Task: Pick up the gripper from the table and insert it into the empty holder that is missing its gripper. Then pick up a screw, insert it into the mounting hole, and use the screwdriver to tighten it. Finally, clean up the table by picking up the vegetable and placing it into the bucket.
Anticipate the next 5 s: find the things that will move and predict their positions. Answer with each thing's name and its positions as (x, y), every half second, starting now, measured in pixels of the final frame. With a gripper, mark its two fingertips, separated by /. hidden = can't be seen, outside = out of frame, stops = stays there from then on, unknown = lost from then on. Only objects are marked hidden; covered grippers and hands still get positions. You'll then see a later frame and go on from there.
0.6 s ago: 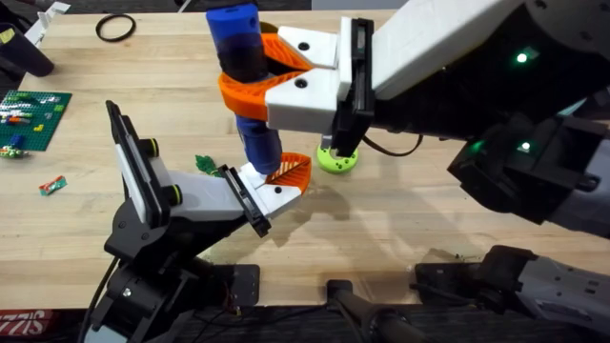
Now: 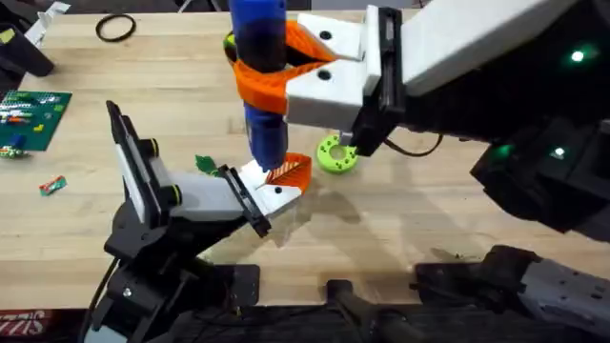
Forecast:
right gripper: (235, 71)/(240, 36) (233, 69)/(237, 35) (230, 67)/(234, 33) (229, 67)/(234, 34) (228, 68)/(233, 36) (226, 64)/(232, 33) (226, 61)/(232, 31) (227, 60)/(233, 29) (230, 58)/(236, 29) stops

